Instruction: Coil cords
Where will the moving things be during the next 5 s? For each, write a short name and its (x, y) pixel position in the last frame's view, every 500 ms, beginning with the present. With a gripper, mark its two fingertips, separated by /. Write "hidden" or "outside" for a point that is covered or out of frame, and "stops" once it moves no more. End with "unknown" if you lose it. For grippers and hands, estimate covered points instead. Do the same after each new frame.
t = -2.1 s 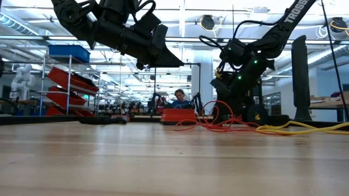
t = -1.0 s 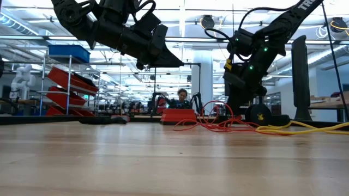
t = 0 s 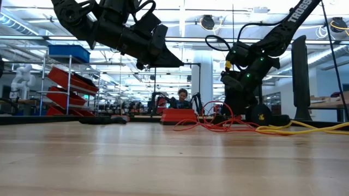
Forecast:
black spool: (220, 119) (216, 119) (213, 119) (210, 119) (208, 119) (206, 119) stops
robot's right gripper: (222, 113)/(226, 116) (214, 117)/(218, 120) (213, 117)/(218, 121) (209, 115)/(214, 119) (208, 114)/(213, 119) (206, 114)/(211, 118) (203, 111)/(209, 116) (206, 114)/(211, 118) (206, 115)/(210, 118) stops

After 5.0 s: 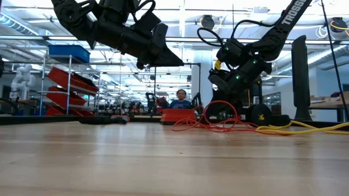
black spool: (205, 119) (205, 119) (204, 119) (204, 119) (203, 119) (203, 119) (201, 118) (209, 72) (215, 22) hidden hidden
red cord: (218, 122) (218, 122) (218, 122) (218, 122) (218, 122) (218, 122) (218, 122) (222, 112) (223, 94) (223, 81) (223, 80)
robot's left gripper: (180, 63)/(181, 62) (179, 65)/(181, 64) (173, 81)/(174, 81) (175, 84)/(176, 85) (177, 97)/(179, 97) (178, 97)/(179, 97) (178, 96)/(180, 96) (182, 79)/(183, 79) (184, 40)/(185, 40) (185, 21)/(186, 20) outside
robot's right gripper: (207, 115)/(208, 116) (206, 114)/(206, 114) (212, 100)/(213, 100) (208, 95)/(207, 90) (202, 114)/(201, 107) (202, 117)/(202, 112) (200, 107)/(200, 107) (209, 65)/(209, 65) outside outside outside

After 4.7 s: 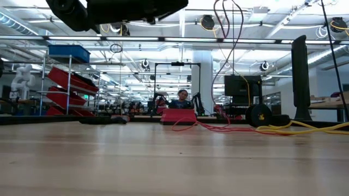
red cord: (223, 78) (223, 81) (218, 82) (213, 83) (219, 84) (218, 85) (216, 85) (216, 84) (215, 85) stops
robot's left gripper: (186, 2)/(187, 0) outside outside outside outside outside outside outside outside outside outside

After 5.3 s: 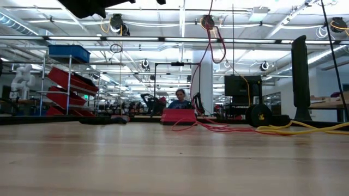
black spool: hidden hidden hidden (198, 19) (197, 25) (196, 30) (198, 30) (197, 34) (197, 36) (197, 36) (196, 38)
red cord: (213, 87) (212, 92) (211, 96) (210, 100) (209, 100) (209, 101) (210, 100) (210, 103) stops
robot's left gripper: outside outside outside (192, 16)/(192, 16) (190, 22)/(190, 22) (190, 26)/(190, 26) (193, 24)/(193, 24) (192, 30)/(192, 30) stops
robot's right gripper: outside outside (221, 18)/(221, 16) (220, 13)/(221, 13) (220, 14)/(222, 14) (221, 14)/(222, 14) (221, 14)/(222, 14) (221, 14)/(222, 14) (220, 14)/(222, 14) (220, 14)/(222, 14) (226, 45)/(227, 46)

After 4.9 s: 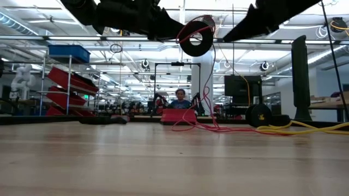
black spool: (196, 39) (196, 37) (195, 39) (192, 52) (185, 45) (177, 33) (170, 20) (164, 8) (162, 1) stops
red cord: (209, 105) (209, 103) (209, 105) (214, 103) (220, 102) (227, 102) (234, 102) (242, 103) (249, 106) (246, 109) (228, 115)
robot's left gripper: (193, 32)/(193, 32) (193, 30)/(193, 30) (192, 32)/(192, 32) (189, 45)/(189, 45) (183, 54)/(183, 54) (178, 43)/(178, 43) (166, 14)/(166, 14) outside outside outside outside
robot's right gripper: (225, 40)/(225, 40) (220, 57)/(221, 57) (208, 57)/(210, 55) (214, 47)/(214, 47) (218, 14)/(218, 14) (234, 22)/(234, 22) (251, 45)/(251, 45) (274, 72)/(274, 72) (289, 86)/(289, 86) (289, 86)/(289, 86) (288, 81)/(283, 80)

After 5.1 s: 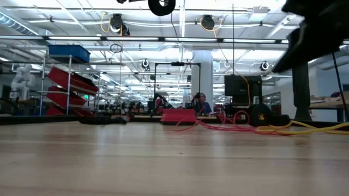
black spool: (162, 3) (167, 5) (177, 8) (178, 9) (178, 9) (181, 12) (184, 16) (185, 19) stops
robot's left gripper: outside outside (172, 2)/(172, 2) (173, 3)/(173, 3) (173, 3)/(173, 3) (179, 10)/(179, 10) (182, 14)/(182, 14) stops
robot's right gripper: (279, 72)/(275, 72) (231, 36)/(232, 36) (205, 47)/(208, 45) (200, 61)/(202, 59) (195, 55)/(195, 55) (185, 37)/(185, 37) (176, 43)/(176, 43) (197, 39)/(201, 36) (200, 60)/(204, 57) (197, 76)/(200, 73) (198, 73)/(200, 71)

